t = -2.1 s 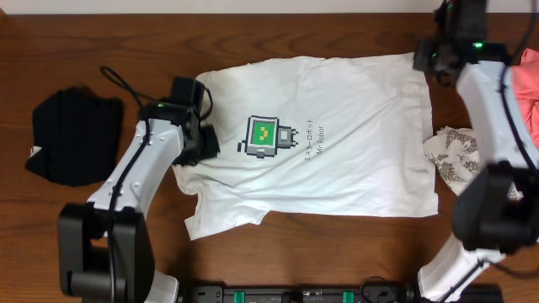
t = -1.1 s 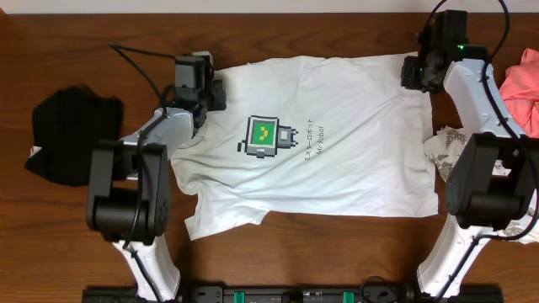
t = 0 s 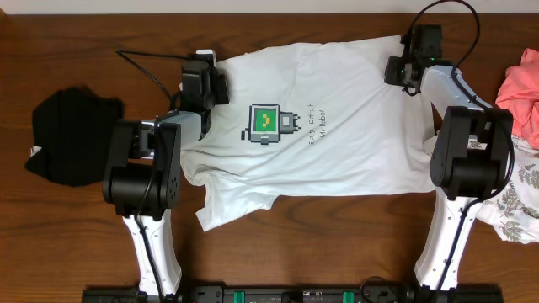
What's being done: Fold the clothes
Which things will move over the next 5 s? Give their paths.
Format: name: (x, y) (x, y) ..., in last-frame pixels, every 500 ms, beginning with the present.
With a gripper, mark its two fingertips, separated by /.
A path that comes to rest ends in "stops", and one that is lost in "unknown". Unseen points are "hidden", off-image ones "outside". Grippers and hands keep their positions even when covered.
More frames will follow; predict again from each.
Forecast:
leaf-patterned white cloth: (488, 179) (488, 179) (488, 179) (488, 179) (494, 181) (501, 183) stops
robot's left gripper: (207, 77)/(222, 76) (202, 77)/(215, 76) (178, 82)/(216, 80) (172, 137)/(211, 128) (172, 140)/(211, 131) (171, 155)/(210, 146) (170, 176)/(210, 166) (179, 197)/(217, 187) (180, 196)/(218, 186) stops
robot's right gripper: (391, 73)/(399, 74) (387, 72)/(399, 75) (419, 76)/(437, 80) (443, 136)/(453, 140) (457, 174)/(465, 179) (500, 193)/(506, 202) (493, 130)/(504, 141) (447, 143)/(462, 151) (430, 171)/(444, 178) (428, 183)/(436, 187) (429, 186)/(431, 188)

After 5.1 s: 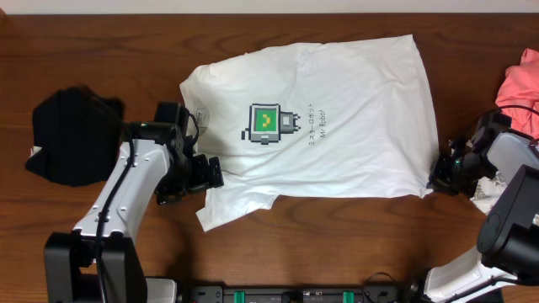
white T-shirt with robot print: (310, 126) (310, 126) (310, 126) (309, 127) (309, 127) (309, 127) (309, 127) (309, 127) (306, 123) (304, 116) (305, 115)
robot's left gripper: (183, 196)/(221, 186) (191, 200)/(227, 191) (201, 206)/(227, 200) (217, 208)/(217, 208) (213, 192)/(214, 192) (199, 200)/(220, 195) (210, 207)/(225, 202) (219, 207)/(220, 207) (205, 187)/(206, 187) (194, 162)/(196, 162) (194, 151)/(196, 150)
robot's right gripper: (429, 186)/(431, 188) (429, 186)/(431, 188) (429, 186)/(431, 188) (429, 187)/(430, 187) (429, 184)/(429, 184) (434, 177)/(434, 177) (434, 177)/(434, 177) (434, 177)/(434, 177) (429, 166)/(429, 166) (432, 148)/(432, 148) (437, 136)/(437, 136)

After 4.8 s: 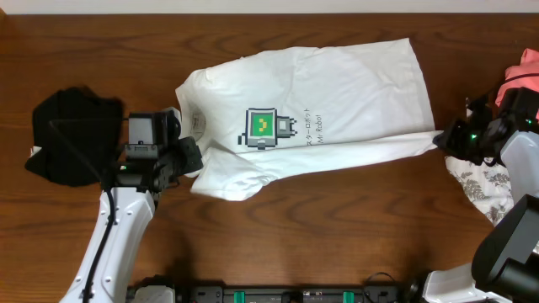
robot's left gripper: (192, 151)/(194, 150) (194, 162)/(207, 158) (199, 173)/(214, 168) (209, 179)/(226, 174) (206, 183)/(220, 179) (209, 180)/(209, 180) (211, 159)/(212, 158) (202, 145)/(203, 145) (201, 144)/(202, 144) (197, 159)/(214, 155) (214, 164)/(216, 164)

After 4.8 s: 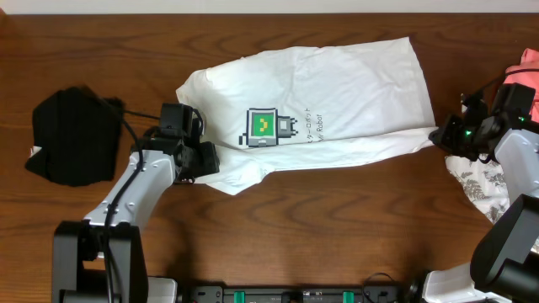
white T-shirt with robot print: (307, 112) (308, 106) (309, 102) (308, 102) (308, 102) (308, 102) (308, 102) (308, 102) (308, 109) (308, 125) (305, 135)
robot's left gripper: (201, 165)/(218, 162) (218, 155)/(219, 155) (203, 128)/(204, 128) (206, 121)/(206, 121) (208, 120)/(209, 119) (202, 122)/(219, 120) (200, 141)/(219, 138) (203, 131)/(221, 128) (205, 144)/(223, 141) (201, 169)/(219, 165) (189, 174)/(207, 170)
robot's right gripper: (431, 136)/(431, 136) (431, 137)/(431, 137) (432, 134)/(432, 134) (437, 120)/(437, 120) (436, 109)/(436, 109) (423, 107)/(426, 108) (426, 112)/(431, 115) (426, 109)/(428, 110) (409, 120)/(411, 121) (404, 155)/(404, 155) (413, 169)/(413, 169)

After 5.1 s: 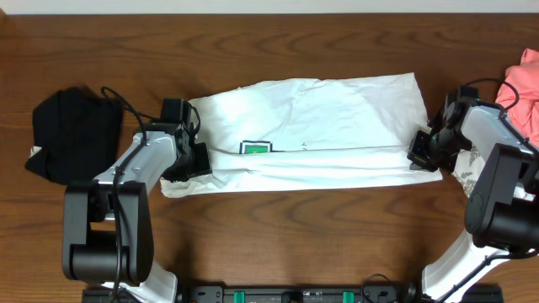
robot's left gripper: (189, 173)/(208, 169) (181, 157)/(202, 152) (174, 148)/(200, 142) stops
robot's right gripper: (413, 168)/(413, 168) (417, 155)/(417, 155) (401, 124)/(405, 123) (376, 162)/(382, 157) (372, 171)/(381, 161) (371, 172)/(381, 162) (369, 175)/(378, 165) (369, 167)/(377, 160) (373, 166)/(379, 161) (378, 167)/(379, 165) (376, 140)/(376, 140)

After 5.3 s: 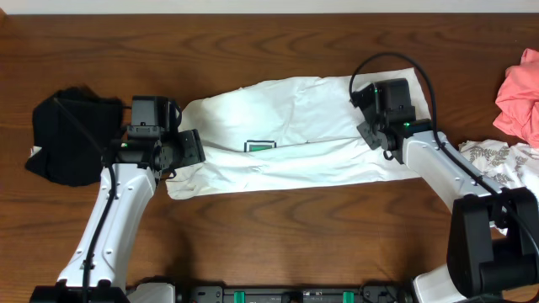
robot's left gripper: (174, 152)/(201, 146) (175, 155)/(201, 149) (175, 156)/(201, 150) (216, 149)/(240, 149) (271, 160)/(293, 168) (298, 168)/(319, 178) (298, 171)/(318, 179) (297, 172)/(317, 180) (293, 170)/(314, 177) (286, 163)/(308, 170) (273, 177)/(294, 183)
robot's right gripper: (374, 120)/(375, 119) (375, 152)/(375, 152) (368, 154)/(368, 154) (373, 148)/(375, 147) (373, 147)/(376, 147) (374, 148)/(376, 148) (376, 139)/(380, 139) (399, 121)/(404, 122) (401, 127)/(407, 128) (398, 144)/(403, 144) (392, 154)/(397, 154)

